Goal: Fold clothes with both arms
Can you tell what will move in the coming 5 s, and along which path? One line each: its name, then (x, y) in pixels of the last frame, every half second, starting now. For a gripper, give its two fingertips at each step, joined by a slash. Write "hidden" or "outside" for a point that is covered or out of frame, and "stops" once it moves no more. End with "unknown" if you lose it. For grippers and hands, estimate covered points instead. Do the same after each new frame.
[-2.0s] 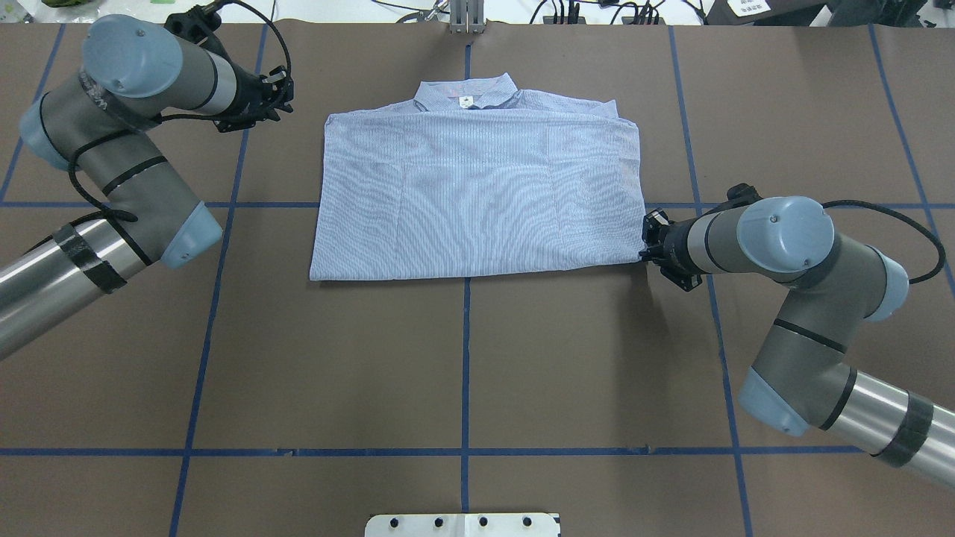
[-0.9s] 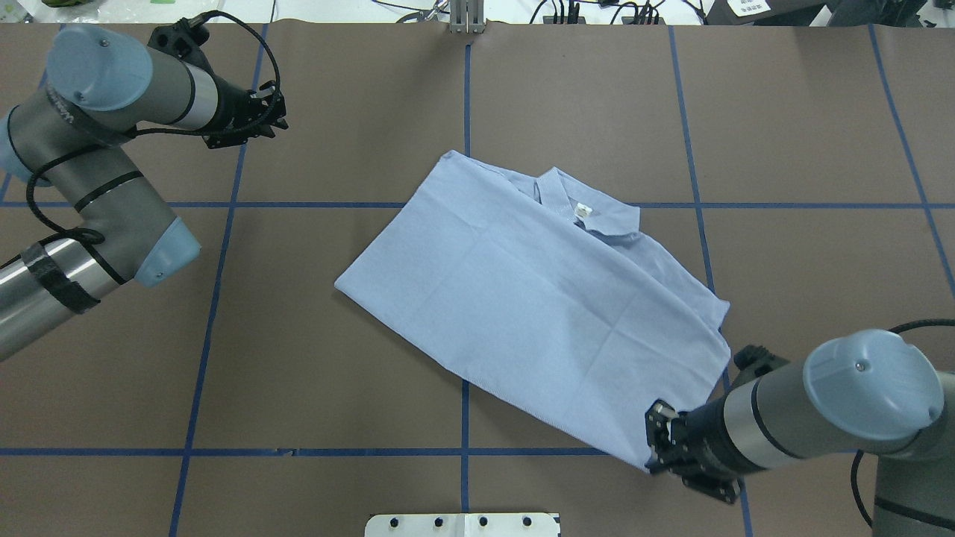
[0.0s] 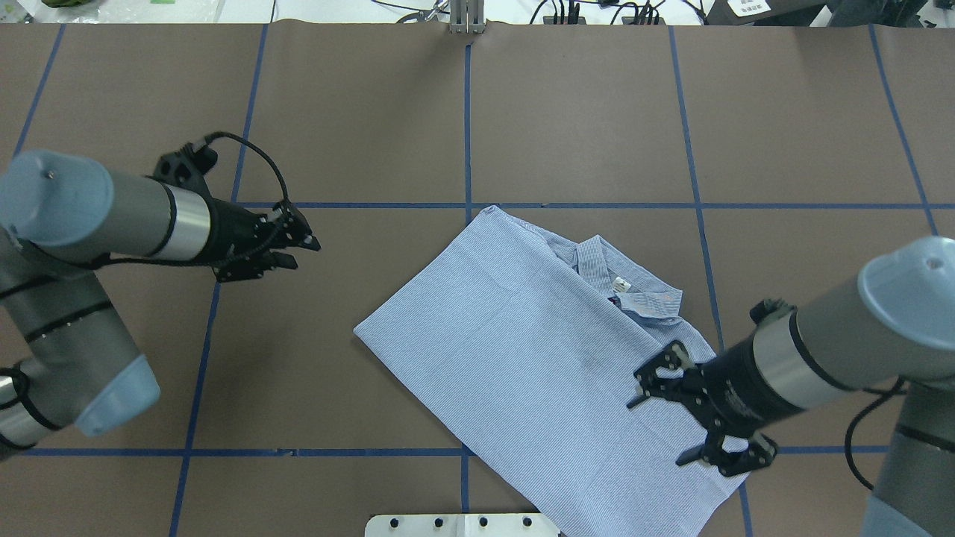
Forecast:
light blue collared shirt: (564, 376) (564, 376) (564, 376) (562, 374) (549, 363) (497, 333) (473, 297) (458, 276) stops
robot's left gripper: (296, 257)/(316, 241) (344, 335)/(366, 318) (365, 339)/(388, 323) (374, 327)/(388, 317) (364, 286)/(365, 285) (349, 186)/(350, 185) (361, 111)/(375, 103) (320, 137)/(345, 124) (298, 151)/(323, 138) stops
robot's right gripper: (634, 418)/(676, 465) (614, 283)/(656, 343) (610, 251)/(652, 307) (609, 248)/(650, 303) (606, 248)/(648, 302) (605, 242)/(645, 296) (586, 238)/(626, 291) (534, 300)/(577, 344) (512, 361)/(555, 394) (528, 374)/(547, 387) (557, 372)/(558, 372)

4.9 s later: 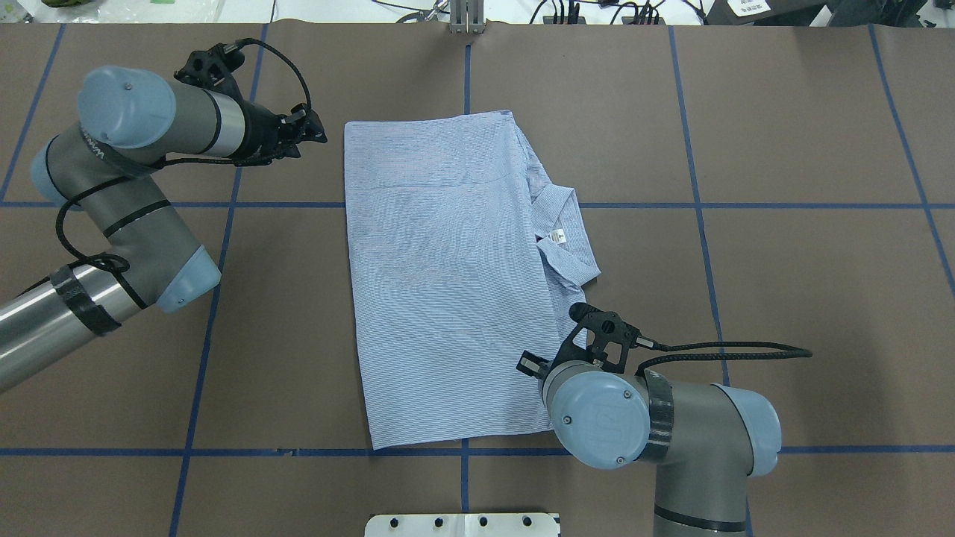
robot's left gripper: (300, 152)/(325, 138) (300, 152)/(324, 138) (299, 153)/(323, 139) (299, 153)/(323, 139) (299, 154)/(324, 139) (299, 154)/(324, 140) (299, 154)/(324, 139) (300, 153)/(325, 138) (301, 152)/(326, 137) (290, 172)/(314, 154) (309, 313)/(332, 291)
robot's right gripper: (555, 373)/(555, 373) (564, 364)/(565, 365) (559, 359)/(588, 370) (533, 376)/(586, 406) (537, 375)/(580, 414) (543, 375)/(583, 411) (546, 379)/(582, 410) (550, 384)/(578, 408) (561, 395)/(563, 396) (558, 396)/(560, 397) (556, 416)/(558, 418)

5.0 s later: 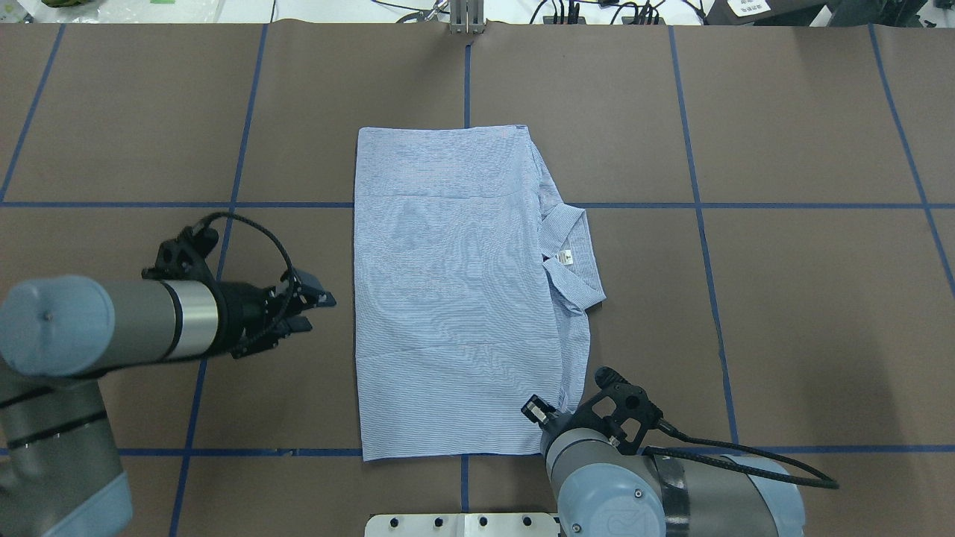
light blue collared shirt: (466, 294) (467, 296) (467, 297) (467, 297) (467, 297) (467, 297) (467, 297) (468, 295) (470, 290) (471, 281) (470, 245)
robot's left gripper: (311, 321)/(334, 299) (337, 417)/(360, 395) (355, 452)/(378, 431) (355, 449)/(376, 427) (354, 463)/(374, 439) (355, 473)/(373, 452) (364, 464)/(366, 462) (366, 461)/(366, 461) (367, 447)/(367, 447) (360, 374)/(360, 374) (343, 254)/(343, 254)
robot's right gripper: (556, 417)/(558, 419) (554, 424)/(556, 426) (553, 425)/(555, 427) (553, 425)/(555, 427) (553, 426)/(555, 427) (553, 426)/(555, 427) (553, 425)/(555, 427) (553, 425)/(555, 427) (551, 418)/(553, 420) (564, 371)/(566, 373) (573, 285)/(575, 287)

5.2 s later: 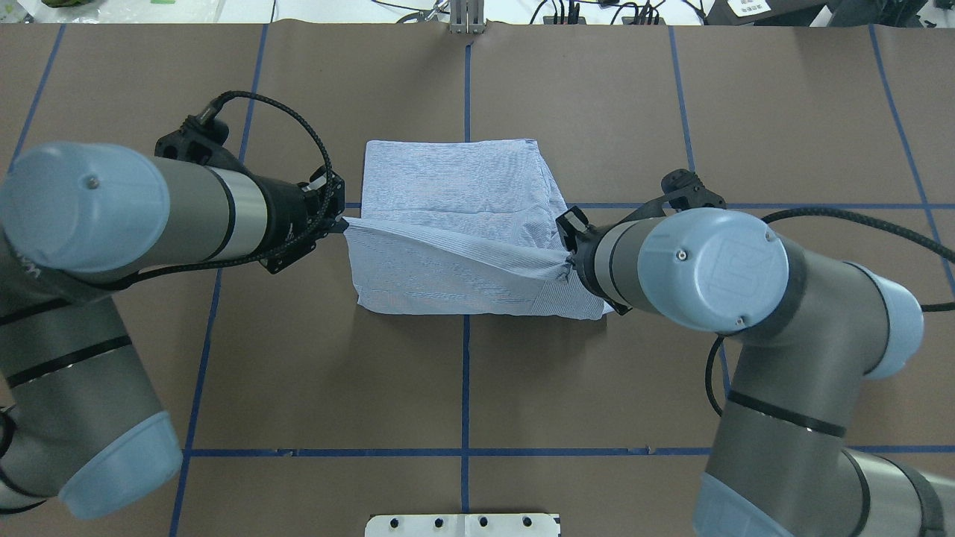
light blue collared shirt: (470, 233) (470, 227) (466, 219) stops
robot's left gripper: (342, 224)/(342, 224) (353, 171)/(353, 171) (363, 145)/(363, 145) (341, 125)/(358, 108) (314, 106)/(349, 72) (250, 97)/(295, 80) (86, 79)/(140, 88) outside outside outside outside
robot's right gripper: (574, 259)/(575, 262) (558, 198)/(560, 201) (541, 171)/(543, 173) (535, 134)/(546, 144) (553, 74)/(594, 106) (640, 69)/(688, 93) (763, 75)/(817, 85) (912, 102)/outside outside outside outside

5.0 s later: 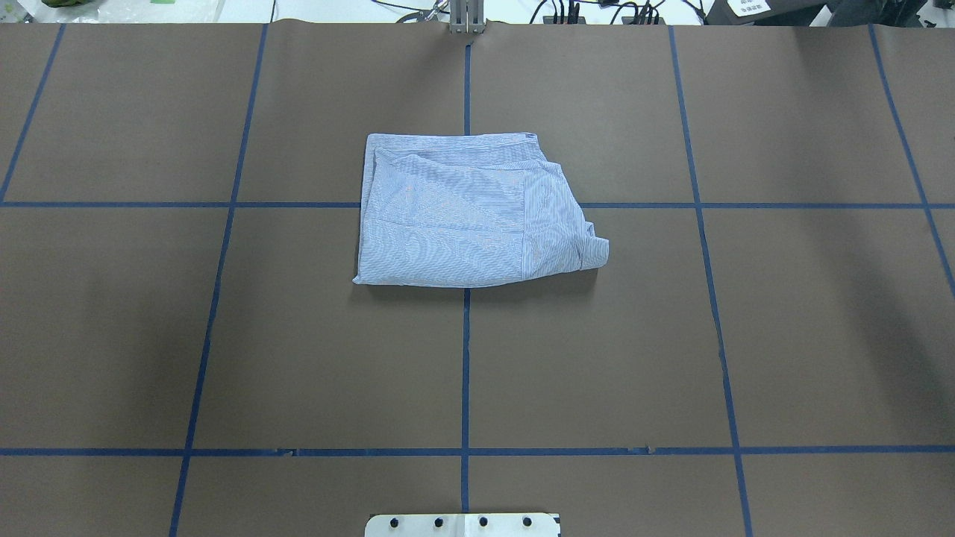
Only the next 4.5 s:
robot's right gripper: outside outside (935, 195)/outside (941, 213)/outside outside outside stops

